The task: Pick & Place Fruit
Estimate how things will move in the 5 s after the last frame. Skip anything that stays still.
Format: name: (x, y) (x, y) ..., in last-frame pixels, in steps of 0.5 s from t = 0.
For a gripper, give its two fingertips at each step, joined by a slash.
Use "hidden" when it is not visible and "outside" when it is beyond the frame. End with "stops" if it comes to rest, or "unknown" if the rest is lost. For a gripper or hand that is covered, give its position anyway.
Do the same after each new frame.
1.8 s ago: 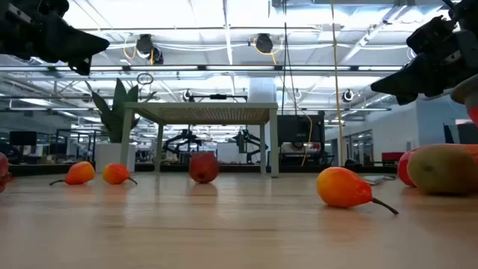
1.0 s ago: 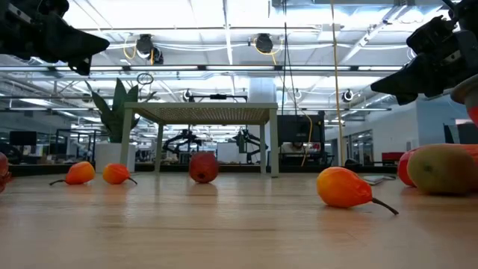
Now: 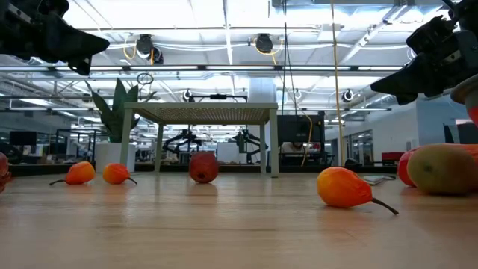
robot's right gripper: (373, 99)/(373, 100) (368, 72)/(368, 72) (368, 68)/(368, 68) (368, 65)/(368, 65) (389, 41)/(389, 41) (435, 18)/(434, 18) outside outside outside outside outside

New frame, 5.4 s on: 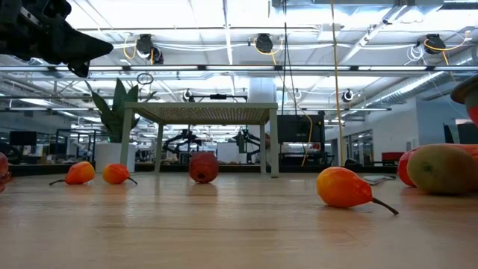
red and grey colander: (472, 103) (473, 99) (476, 85) hidden (411, 19) (342, 16) (283, 33) (267, 54) (260, 63) stops
robot's left gripper: (112, 48)/(112, 47) (112, 48)/(112, 48) (112, 48)/(112, 48) (112, 48)/(112, 47) (115, 28)/(115, 27) (116, 26)/(116, 26) (113, 13)/(113, 12) (139, 23)/(135, 6) (175, 9)/outside (209, 10)/outside (230, 22)/(244, 20)
robot's right gripper: outside outside outside outside outside (344, 47)/(344, 48) (319, 69)/(320, 70) (302, 88)/(302, 89) (302, 92)/(303, 92) (306, 90)/(306, 90) (304, 88)/(305, 88)

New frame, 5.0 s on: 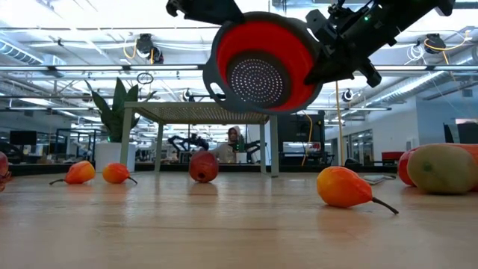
red and grey colander: (264, 64) (260, 57) (258, 54) (258, 57) (251, 61) (239, 52) (228, 21) (223, 29) (220, 44) (210, 45) (199, 42)
robot's left gripper: (230, 22)/(244, 20) (227, 28)/(243, 31) (235, 29)/(237, 29) (238, 35)/(238, 35) (233, 37)/(233, 37) (219, 30)/(219, 30) (202, 7)/(202, 7) (198, 24)/(198, 24) (197, 47)/(197, 47) (191, 56)/(191, 56) (178, 59)/(178, 59)
robot's right gripper: (304, 88)/(305, 88) (300, 82)/(300, 82) (298, 80)/(298, 80) (293, 79)/(297, 83) (293, 84)/(301, 93) (302, 96)/(310, 104) (322, 110)/(324, 113) (332, 107)/(332, 108) (329, 40)/(329, 40) (350, 22)/(350, 22) (373, 26)/(373, 26)

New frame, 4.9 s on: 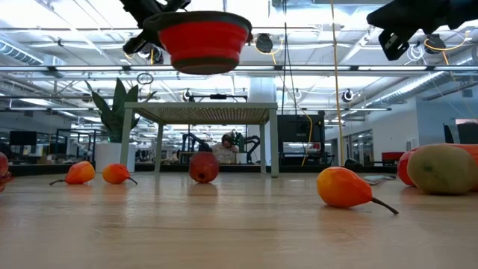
red and grey colander: (200, 41) (195, 45) (192, 46) (192, 51) (193, 49) (197, 45) (196, 64) (191, 67) (190, 66) (190, 70) (184, 69)
robot's left gripper: (180, 57)/(180, 57) (175, 62)/(175, 62) (172, 64)/(172, 64) (171, 66)/(171, 66) (170, 67)/(170, 67) (173, 58)/(173, 58) (174, 79)/(174, 79) (171, 78)/(171, 78) (175, 75)/(175, 75) (177, 81)/(177, 81) (174, 80)/(174, 80)
robot's right gripper: (367, 23)/(367, 23) (391, 23)/(391, 23) (404, 18)/(404, 18) (399, 21)/(399, 21) (389, 35)/(389, 35) stops

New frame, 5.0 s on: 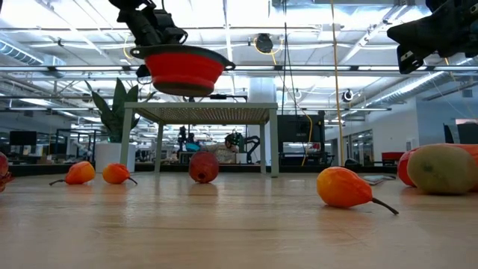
red and grey colander: (184, 69) (182, 70) (182, 77) (180, 80) (179, 81) (178, 82) stops
robot's left gripper: (174, 80)/(174, 80) (173, 86)/(173, 86) (174, 89)/(174, 89) (173, 90)/(173, 90) (171, 94)/(171, 94) (170, 96)/(170, 96) (169, 97)/(169, 96) (166, 99)/(169, 96) (161, 102)/(169, 95) (156, 99)/(166, 90) (149, 64)/(159, 55)

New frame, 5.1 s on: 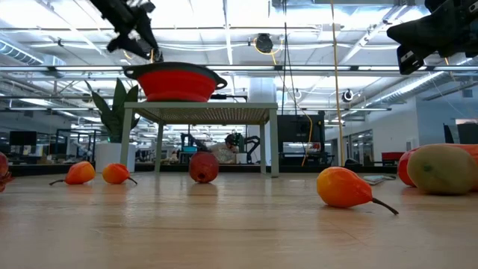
robot's left gripper: (148, 55)/(157, 46) (141, 22)/(149, 8) (136, 14)/outside (137, 8)/outside (140, 6)/outside (134, 10)/outside (110, 21)/outside (78, 26)/(83, 3) (17, 57)/(16, 40) (6, 80)/outside (30, 100)/outside

